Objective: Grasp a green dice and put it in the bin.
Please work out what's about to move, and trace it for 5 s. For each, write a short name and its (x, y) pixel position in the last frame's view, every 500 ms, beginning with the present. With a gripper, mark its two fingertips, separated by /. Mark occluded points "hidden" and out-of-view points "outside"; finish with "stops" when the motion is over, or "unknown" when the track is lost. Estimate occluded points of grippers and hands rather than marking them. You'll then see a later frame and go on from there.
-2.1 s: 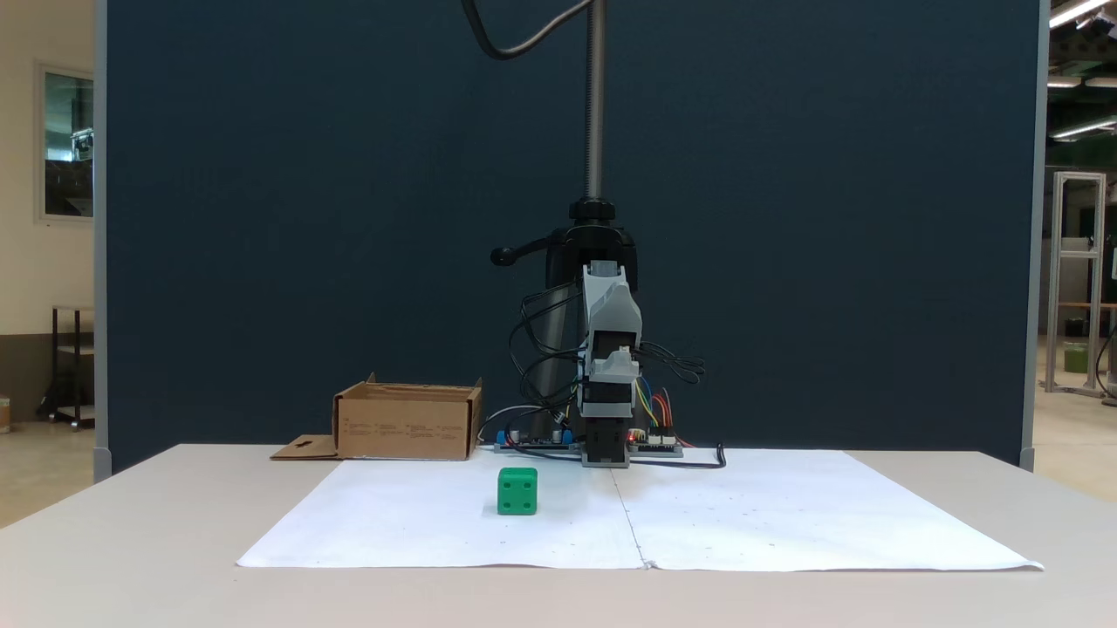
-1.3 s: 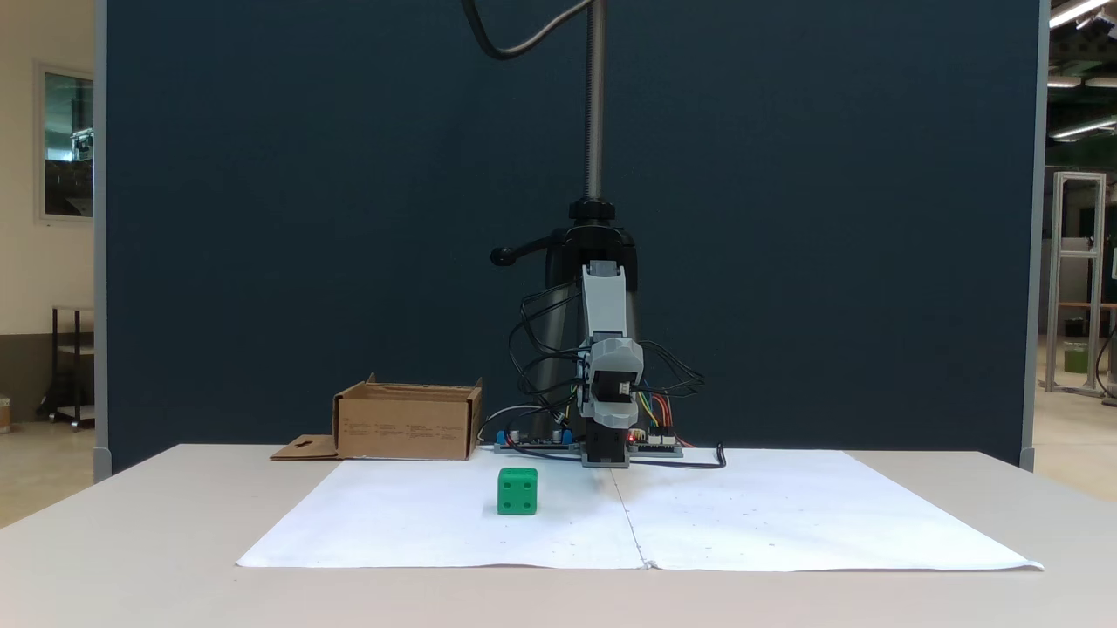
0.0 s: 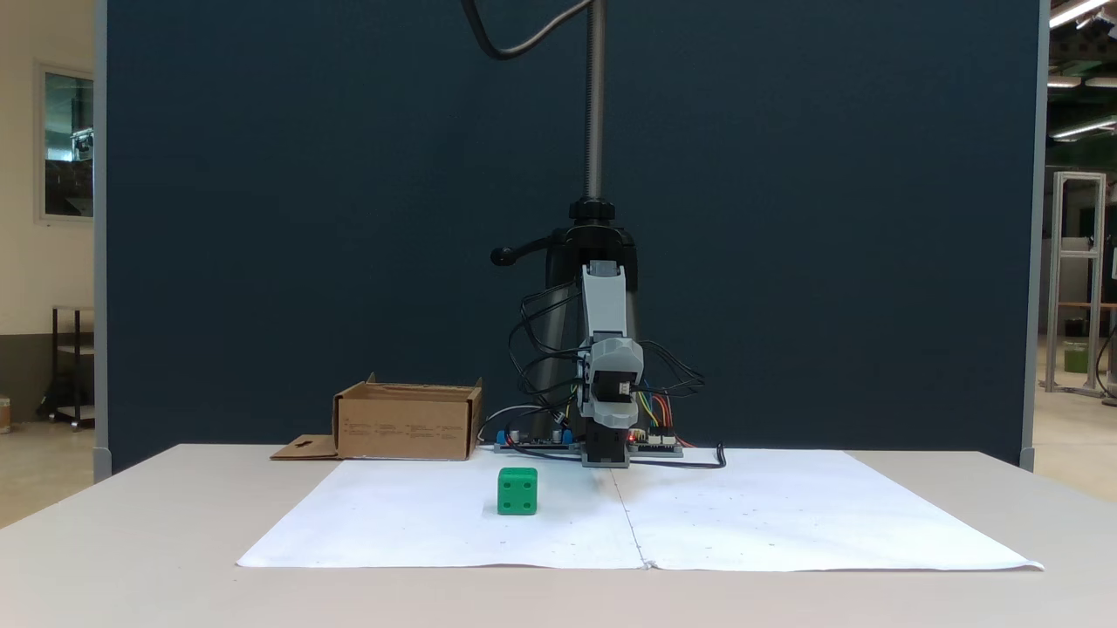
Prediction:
gripper: (620, 268)/(627, 319) (612, 262)/(616, 323) (589, 256)/(589, 312) (538, 318)/(555, 351) (498, 352)/(540, 375) (471, 364)/(517, 390) (463, 401)/(510, 423) (448, 438)/(497, 457) (441, 458)/(492, 476) (434, 481)/(486, 497) (427, 493)/(480, 508)

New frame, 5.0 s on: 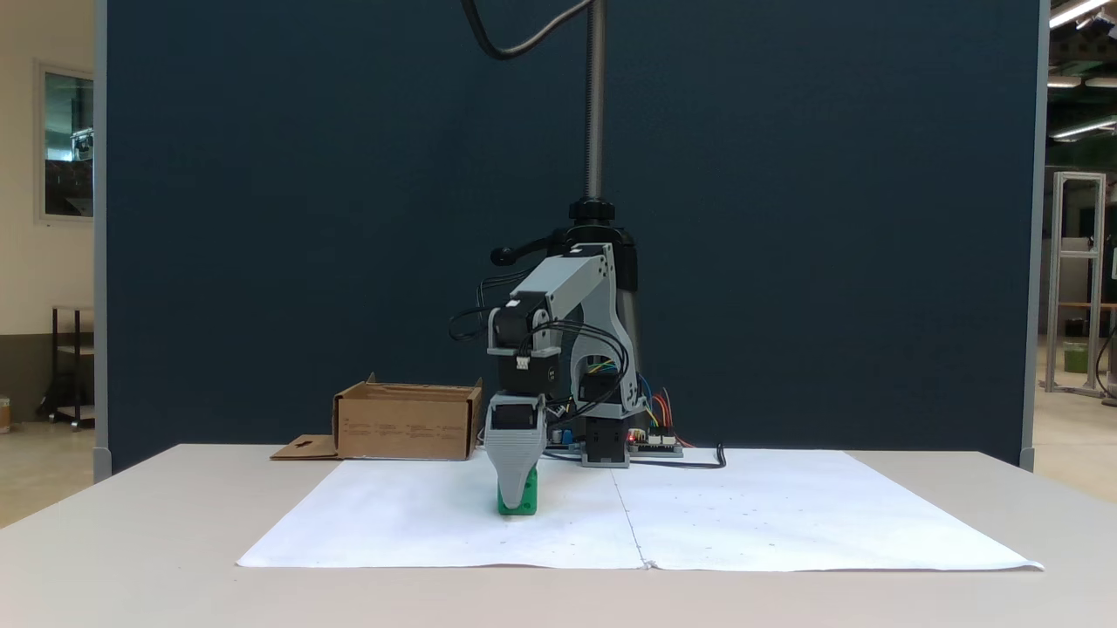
green dice: (517, 490) (517, 490) (515, 490) (513, 490) (499, 413) (438, 358) (400, 349) (407, 370) hidden hidden hidden
gripper: (427, 494)/(480, 508) (420, 502)/(476, 517) (418, 504)/(463, 518) (425, 506)/(454, 516) (407, 364)/(432, 386) (345, 283)/(360, 305) (331, 283)/(336, 301) (339, 317)/(345, 333) (335, 325)/(347, 351) (317, 271)/(326, 301) (316, 192)/(328, 235)

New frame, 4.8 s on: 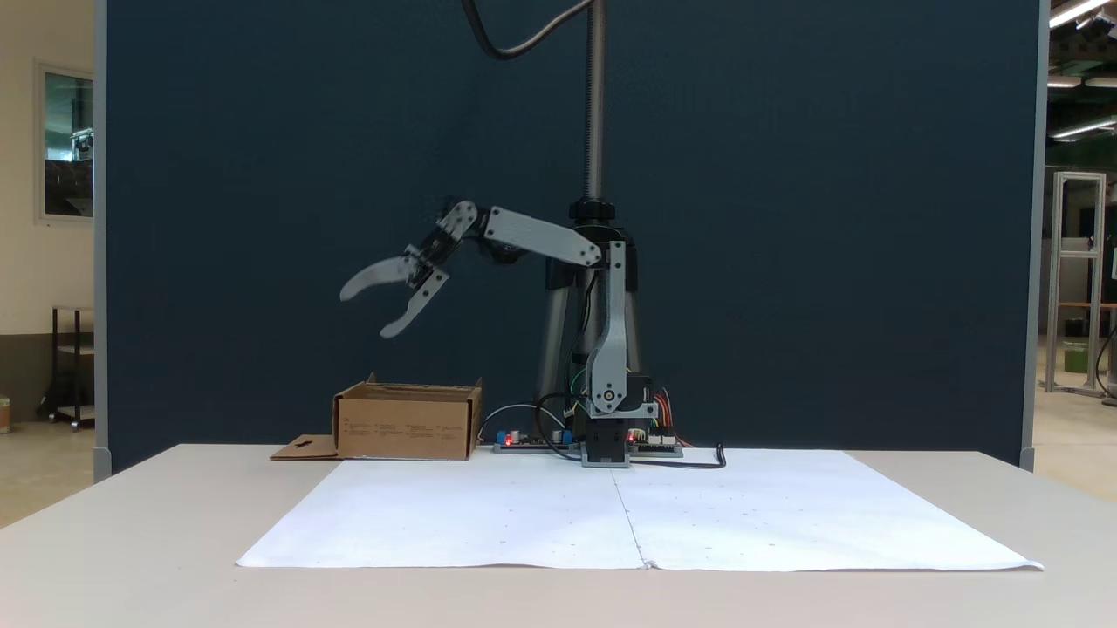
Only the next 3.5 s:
gripper: (309, 224)/(322, 262) (374, 160)/(389, 214) (565, 237)/(576, 298) (616, 233)/(624, 294) (620, 297)/(628, 356) (617, 302)/(626, 358) (614, 260)/(624, 310) (610, 235)/(620, 276)

